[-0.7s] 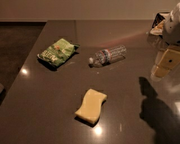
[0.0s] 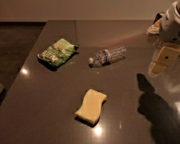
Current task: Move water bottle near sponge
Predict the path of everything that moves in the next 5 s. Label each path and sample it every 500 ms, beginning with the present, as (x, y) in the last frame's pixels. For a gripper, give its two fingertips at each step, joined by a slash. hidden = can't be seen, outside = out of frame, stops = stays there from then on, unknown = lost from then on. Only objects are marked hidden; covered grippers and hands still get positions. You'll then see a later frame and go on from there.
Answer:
clear plastic water bottle: (108, 55) (108, 55) (108, 55) (108, 55) (108, 55) (108, 55) (109, 57) (110, 59) (111, 63) (113, 69) (115, 76)
robot gripper: (152, 76)/(148, 31) (147, 72)/(138, 32) (142, 68)/(129, 33) (136, 65)/(120, 34) (127, 63)/(112, 36) (122, 65)/(110, 42) (120, 63)/(112, 48) (120, 64)/(114, 53) (121, 69)/(116, 57) (123, 75)/(118, 62) (126, 83)/(121, 69)

